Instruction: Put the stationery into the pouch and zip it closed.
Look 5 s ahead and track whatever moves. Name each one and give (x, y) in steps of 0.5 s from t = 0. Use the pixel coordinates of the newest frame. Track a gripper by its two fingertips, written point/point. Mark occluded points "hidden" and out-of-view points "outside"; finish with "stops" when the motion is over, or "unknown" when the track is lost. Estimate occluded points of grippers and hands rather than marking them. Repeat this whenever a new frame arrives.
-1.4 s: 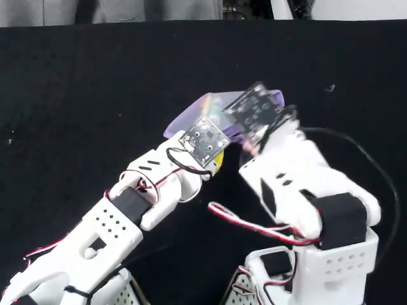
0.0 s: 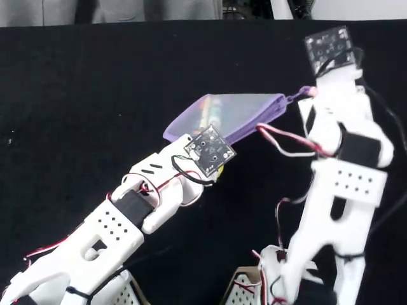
purple mesh zipper pouch: (223, 122) (221, 123) (217, 126) (209, 130) (192, 134) (189, 141) stops
orange-capped marker: (201, 118) (199, 119) (195, 116) (190, 113) (182, 112) (181, 116) stops
yellow pen: (204, 117) (203, 118) (199, 116) (194, 114) (187, 114) (187, 119) stops
green and white marker: (214, 125) (212, 126) (206, 125) (199, 124) (187, 125) (186, 132) stops
left gripper: (212, 143)/(217, 147) (211, 145)/(216, 149) (206, 148)/(211, 153) (196, 151)/(201, 157) (170, 156)/(173, 164) (148, 161)/(152, 174) (97, 154)/(111, 155) (70, 158)/(88, 153) (78, 170)/(90, 168) (88, 180)/(96, 181) (90, 183)/(96, 184)
right gripper: (316, 90)/(322, 91) (348, 83)/(371, 82) (348, 86)/(368, 85) (348, 90)/(365, 89) (350, 94)/(365, 94) (349, 95)/(364, 95) (344, 99)/(358, 98) (324, 126)/(337, 125) (300, 161)/(310, 160) (292, 178)/(300, 178) (292, 183)/(299, 183)

